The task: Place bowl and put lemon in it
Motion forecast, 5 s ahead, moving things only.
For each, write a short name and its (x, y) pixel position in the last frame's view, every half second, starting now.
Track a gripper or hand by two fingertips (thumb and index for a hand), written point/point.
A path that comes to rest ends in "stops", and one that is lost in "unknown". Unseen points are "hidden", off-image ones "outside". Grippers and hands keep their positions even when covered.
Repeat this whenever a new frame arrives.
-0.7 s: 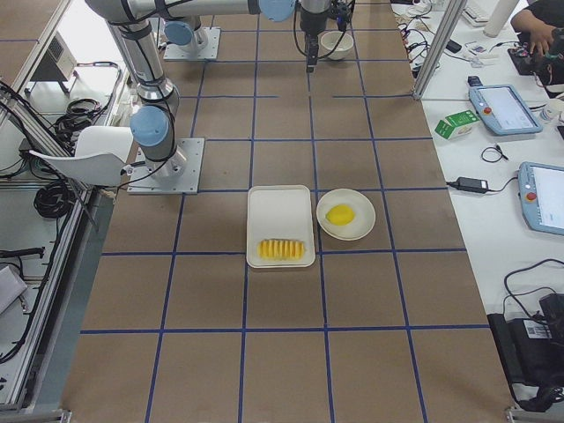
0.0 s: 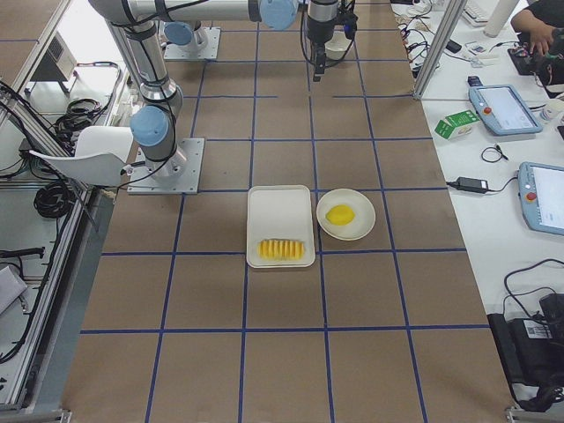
white bowl: (337, 45) (337, 45) (337, 45) (337, 45) (337, 45) (333, 48) (329, 51) (325, 54) hidden hidden hidden
yellow lemon: (340, 214) (340, 214) (340, 214) (340, 214) (340, 214) (342, 198) (343, 179) (344, 158) (343, 128) (342, 105) (341, 85)
right gripper: (317, 81)/(317, 74) (328, 130)/(327, 120) (338, 178)/(337, 166) (349, 227)/(346, 212) (345, 227)/(343, 211) (346, 209)/(344, 194) (348, 190)/(346, 175) (349, 169)/(347, 154) (346, 139)/(345, 124) (344, 116)/(343, 101) (342, 95)/(341, 81)
left gripper: outside outside outside (333, 23)/(333, 18) (336, 40)/(336, 34) (332, 45)/(332, 39) (326, 48)/(326, 43) (321, 53)/(321, 48) (314, 69)/(314, 64) outside outside

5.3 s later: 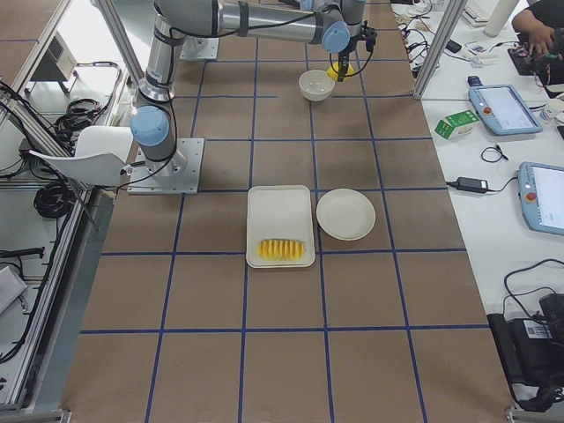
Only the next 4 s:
yellow lemon: (340, 71) (329, 75) (319, 79) (317, 85) stops
right gripper: (340, 81)/(340, 67) (329, 84)/(329, 71) (319, 87)/(319, 74) (317, 92)/(317, 80) (314, 83)/(314, 73) (311, 74)/(311, 66) (309, 67)/(309, 61) stops
person's hand: (530, 51)/(539, 55) (534, 46)/(543, 51) (538, 41)/(546, 47) outside outside outside outside outside outside

